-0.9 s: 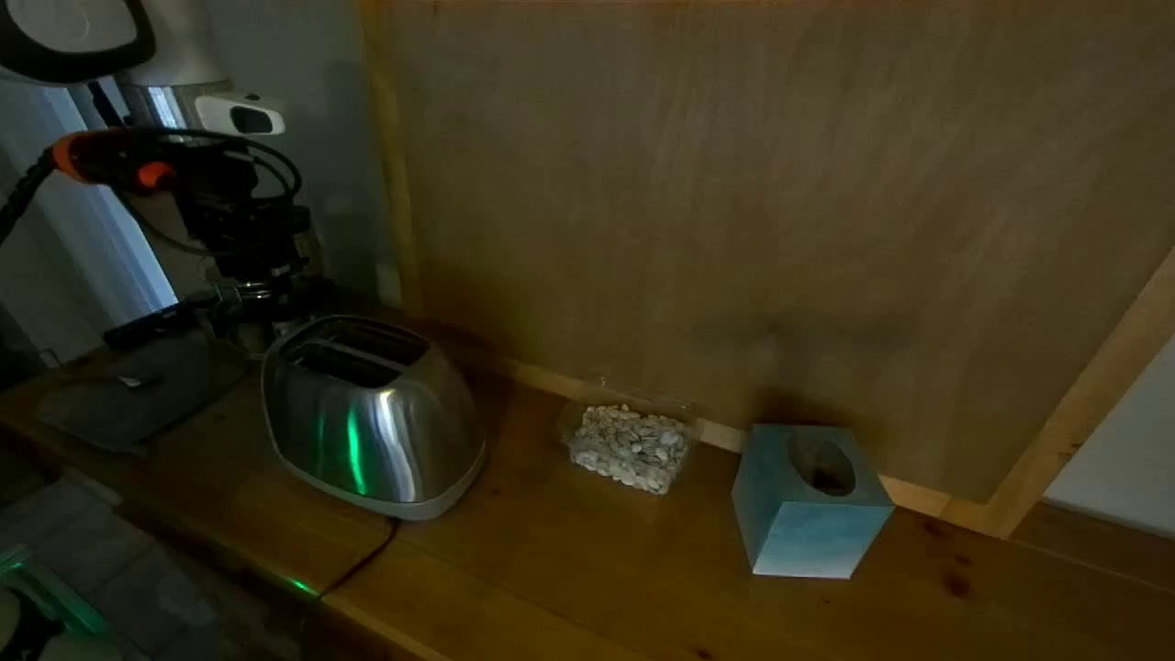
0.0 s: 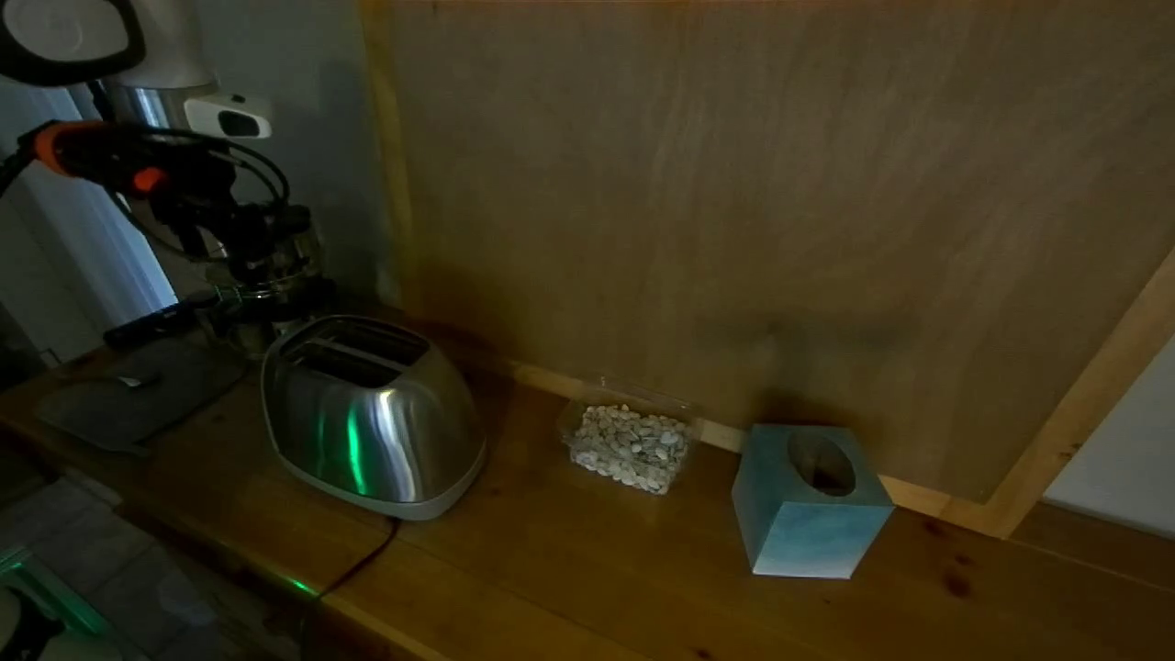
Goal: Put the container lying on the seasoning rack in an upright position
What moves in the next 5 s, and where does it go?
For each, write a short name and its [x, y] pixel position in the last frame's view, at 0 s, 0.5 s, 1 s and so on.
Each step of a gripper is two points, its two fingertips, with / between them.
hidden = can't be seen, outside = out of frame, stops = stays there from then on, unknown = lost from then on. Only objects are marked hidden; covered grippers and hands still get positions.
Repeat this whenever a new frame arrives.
gripper: [255, 282]/[204, 260] [248, 270]/[194, 243] [250, 280]/[195, 251] [255, 281]/[203, 256] [261, 275]/[206, 249] [264, 275]/[210, 250] [260, 278]/[209, 255] [252, 272]/[215, 254] [235, 269]/[204, 253] [226, 271]/[195, 254] [234, 280]/[179, 251]

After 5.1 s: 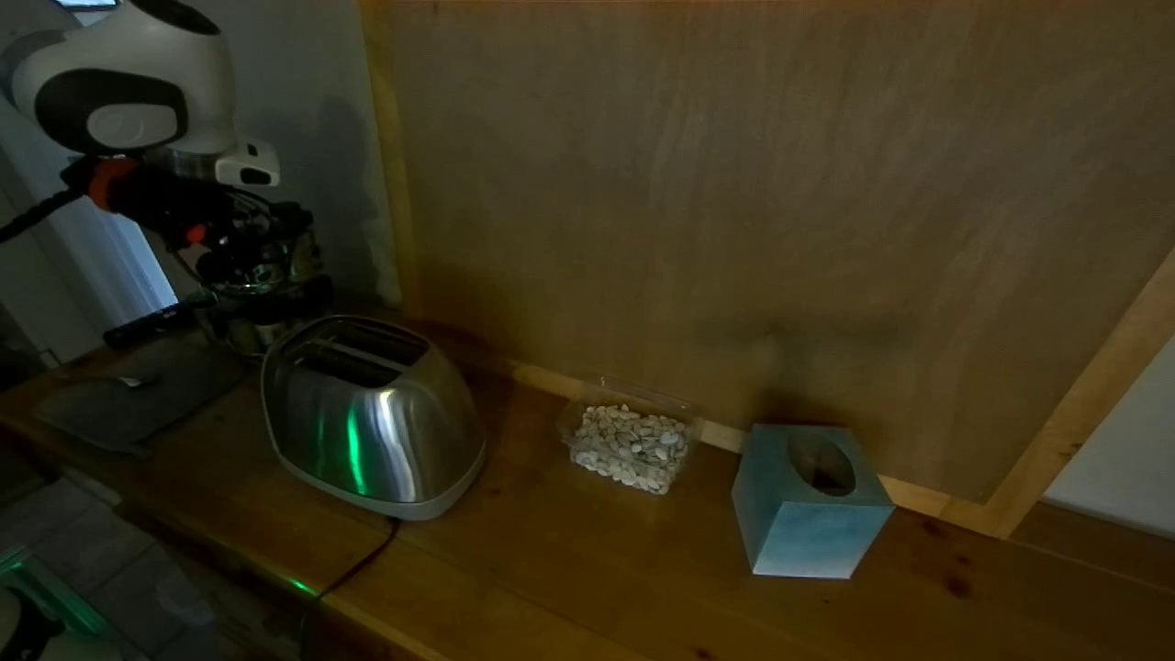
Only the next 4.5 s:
gripper: [234, 281]/[178, 252] [225, 286]/[189, 268] [218, 279]/[192, 265] [209, 259]/[208, 259] [212, 254]/[208, 253] [209, 239]/[202, 237] [211, 236]/[202, 233] [233, 215]/[191, 205] [224, 161]/[158, 145] [187, 133]/[112, 114]

